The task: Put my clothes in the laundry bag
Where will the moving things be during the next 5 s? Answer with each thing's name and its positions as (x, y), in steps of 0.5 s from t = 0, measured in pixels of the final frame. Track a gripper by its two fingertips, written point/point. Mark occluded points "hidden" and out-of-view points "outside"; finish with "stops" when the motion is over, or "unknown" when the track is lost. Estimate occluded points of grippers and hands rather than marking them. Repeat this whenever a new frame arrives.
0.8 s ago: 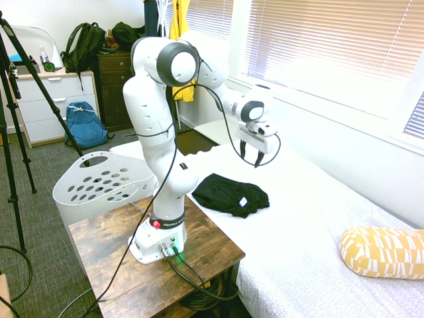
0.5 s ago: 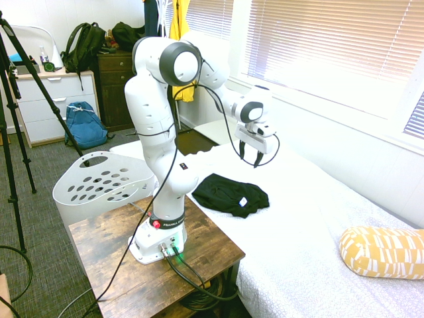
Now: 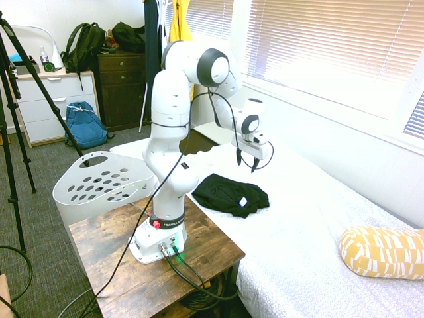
black garment: (231, 195) (231, 195) (231, 195) (230, 195) (230, 195) (228, 194) (227, 186) (214, 155) (172, 144) (121, 149) (108, 173)
gripper: (253, 171)/(241, 165) (254, 195)/(243, 188) (245, 214)/(236, 205) (242, 215)/(233, 206) (239, 212)/(233, 207) (234, 207)/(232, 205) (237, 181)/(236, 180) (220, 131)/(219, 131) (162, 96)/(161, 96) (109, 111)/(107, 110) (100, 149)/(99, 149)

